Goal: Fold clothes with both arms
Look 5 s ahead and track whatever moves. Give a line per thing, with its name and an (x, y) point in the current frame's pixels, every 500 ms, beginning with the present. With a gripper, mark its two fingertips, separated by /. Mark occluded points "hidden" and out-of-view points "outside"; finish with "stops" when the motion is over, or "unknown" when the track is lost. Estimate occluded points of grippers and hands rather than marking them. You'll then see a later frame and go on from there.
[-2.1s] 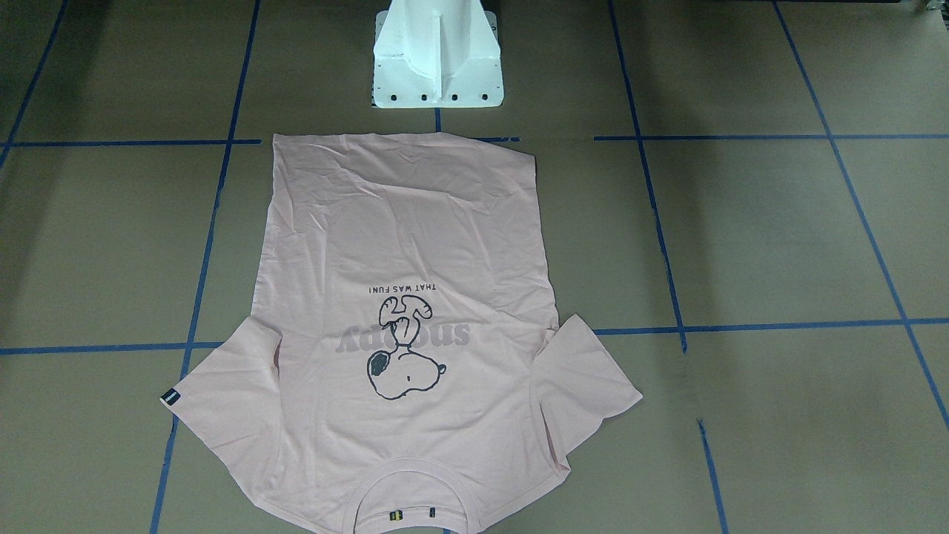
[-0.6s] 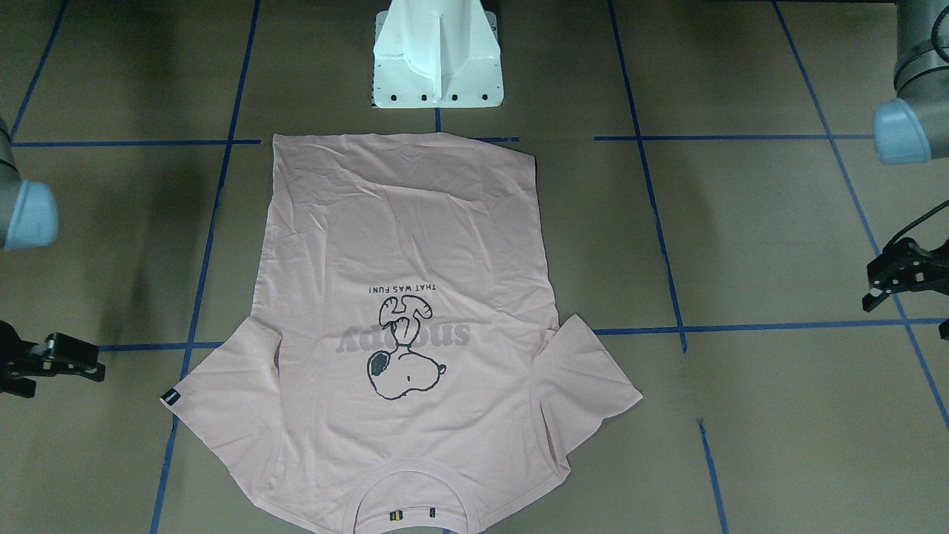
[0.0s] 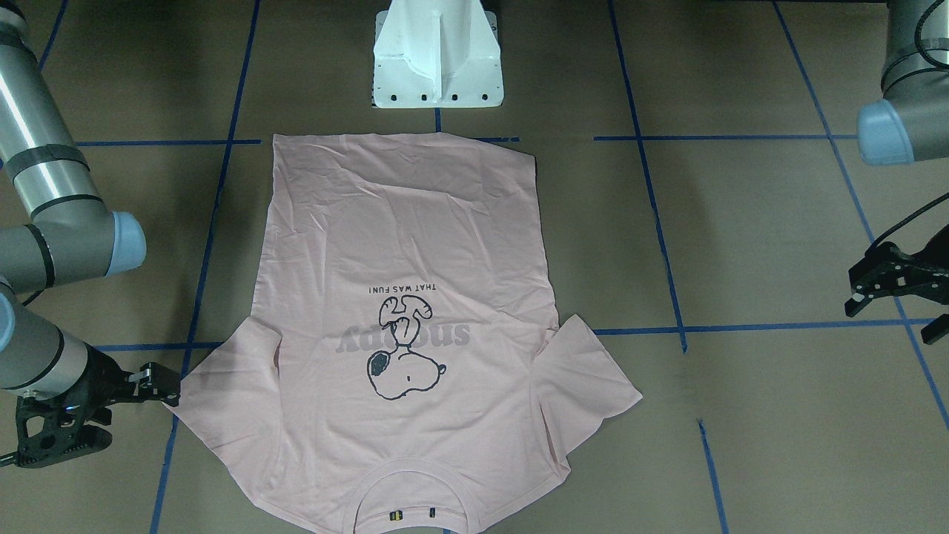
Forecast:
robot's left gripper: (924, 339)/(852, 313) (922, 336)/(849, 313) (921, 334)/(848, 310) (921, 334)/(848, 310) (921, 334)/(849, 310) (922, 332)/(850, 309) (922, 334)/(849, 310) (922, 336)/(849, 313) (844, 342)/(778, 329) (703, 341)/(649, 343) (660, 368)/(608, 374)
robot's right gripper: (175, 402)/(113, 420) (193, 394)/(134, 409) (191, 394)/(147, 405) (176, 402)/(174, 402) (202, 394)/(200, 394) (272, 367)/(270, 367) (327, 399)/(325, 399) (371, 394)/(344, 401) (385, 369)/(326, 377) (300, 315)/(238, 316) (252, 307)/(190, 310)

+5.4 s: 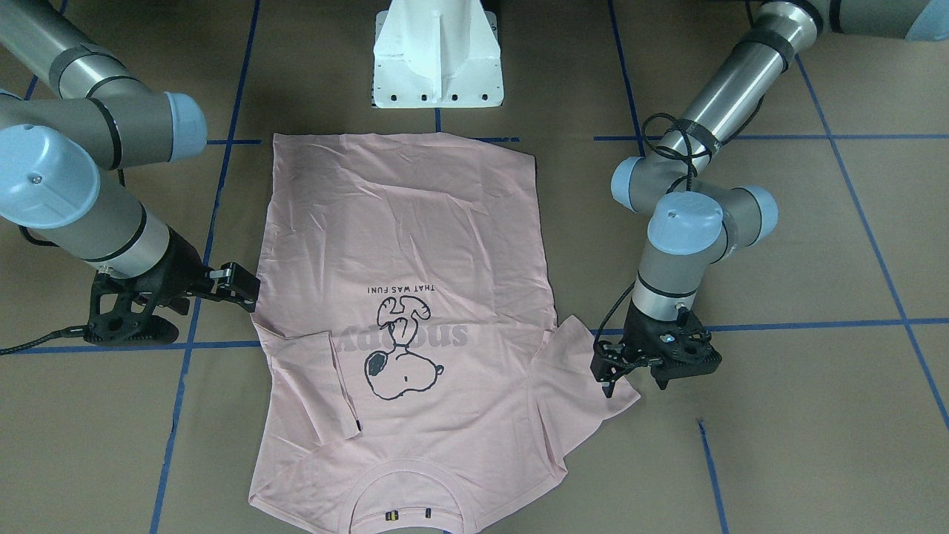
robot's left gripper: (658, 388)/(608, 394) (658, 391)/(610, 398) (654, 395)/(612, 400) (638, 401)/(619, 403) (615, 397)/(614, 397) (545, 375)/(544, 375) (476, 387)/(474, 387) (485, 382)/(444, 388) (534, 297)/(480, 299) (596, 237)/(544, 236) (607, 204)/(555, 199)
robot's right gripper: (252, 307)/(191, 310) (255, 306)/(194, 309) (254, 306)/(193, 309) (254, 307)/(193, 310) (253, 307)/(191, 310) (253, 308)/(192, 310) (258, 306)/(197, 309) (263, 304)/(202, 308) (268, 281)/(211, 283) (288, 206)/(239, 205) (302, 163)/(257, 157)

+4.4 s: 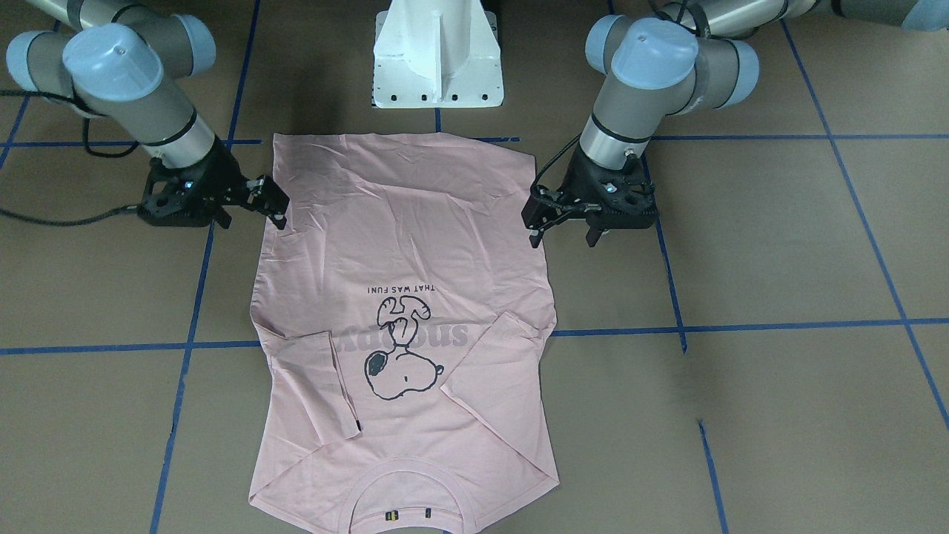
robot's left gripper: (590, 243)/(537, 243) (608, 207)/(556, 203) (603, 189)/(549, 184) (602, 187)/(548, 182) (603, 188)/(549, 183) (604, 188)/(549, 183) (602, 188)/(548, 183) (563, 157)/(517, 163) (543, 127)/(504, 142) (546, 138)/(509, 155) (538, 141)/(500, 158)
robot's right gripper: (285, 217)/(235, 216) (301, 166)/(256, 161) (304, 150)/(260, 144) (304, 147)/(260, 141) (302, 148)/(260, 142) (293, 144)/(278, 142) (289, 140)/(287, 140) stops

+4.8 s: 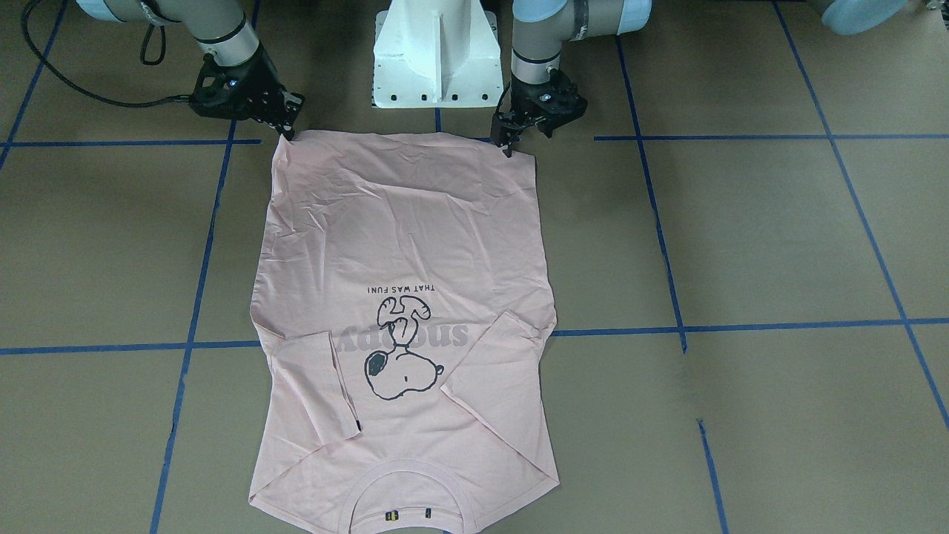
robot's left gripper: (542, 140)/(504, 158) (532, 144)/(497, 161) (523, 150)/(502, 160) (513, 156)/(512, 157) (527, 153)/(506, 163) (538, 147)/(501, 166) (539, 147)/(503, 166) (538, 148)/(504, 167) (529, 156)/(511, 166) (519, 159)/(518, 160) (516, 149)/(516, 149)

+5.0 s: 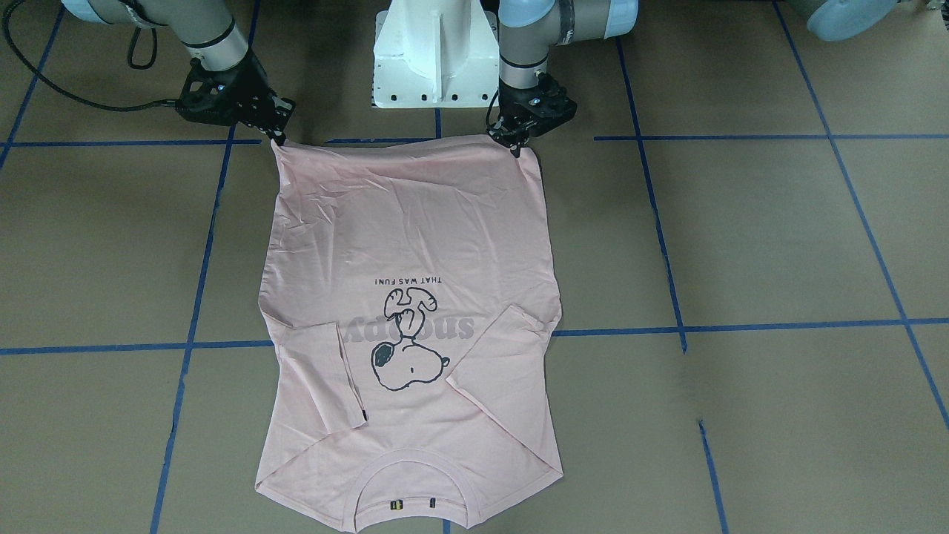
pink Snoopy T-shirt: (409, 329) (416, 305) (421, 292) (425, 280) (428, 272) (428, 290) (427, 308) (427, 316) stops
robot's left gripper: (516, 150)/(516, 150) (519, 121)/(518, 122) (522, 73)/(522, 74) (525, 72)/(524, 73) (551, 131)/(550, 131) (552, 201)/(551, 201) (575, 289)/(574, 290) (578, 330)/(577, 331) (572, 337)/(571, 337) (591, 334)/(563, 346) (607, 327)/(561, 348)
robot's right gripper: (279, 141)/(278, 140) (279, 109)/(278, 109) (275, 44)/(274, 44) (277, 61)/(276, 61) (274, 154)/(273, 154) (275, 249)/(274, 249) (281, 331)/(280, 331) (282, 370)/(281, 370) (296, 375)/(294, 375) (302, 373)/(286, 370) (299, 359)/(253, 356)

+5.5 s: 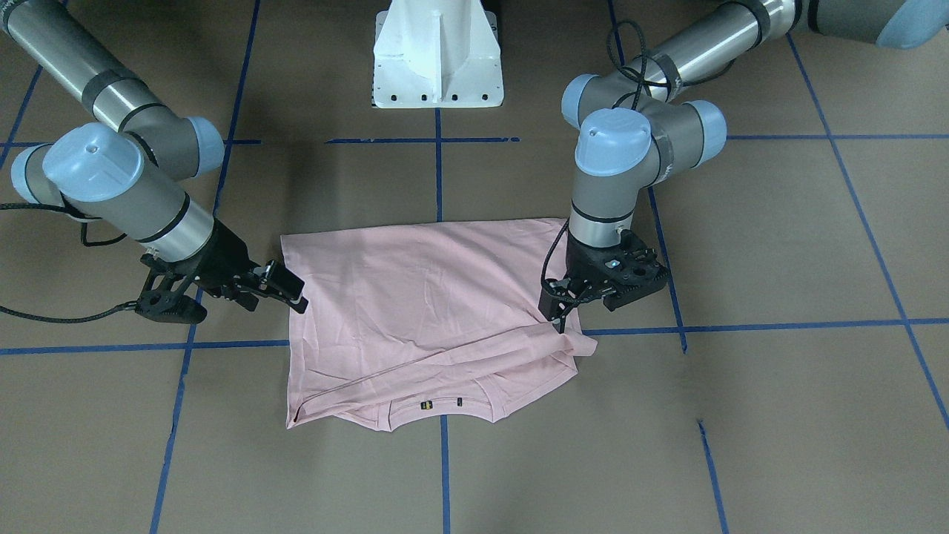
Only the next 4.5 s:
pink Snoopy T-shirt: (429, 317) (429, 317) (429, 317) (429, 317) (426, 315) (407, 299) (388, 283) (372, 260) (359, 233) (347, 209)
robot's left gripper: (607, 310)/(560, 329) (604, 299)/(556, 317) (604, 294)/(556, 312) (606, 286)/(559, 303) (600, 282)/(553, 298) (597, 279)/(550, 296) (591, 272)/(544, 288) (578, 254)/(532, 271) (560, 234)/(514, 249) (518, 178)/(477, 195)
robot's right gripper: (306, 305)/(260, 303) (321, 268)/(275, 262) (314, 248)/(268, 242) (318, 239)/(273, 234) (309, 242)/(285, 239) (294, 244)/(293, 243) (279, 211)/(277, 211) (273, 114)/(271, 114) (298, 77)/(283, 77) (314, 89)/(272, 90)

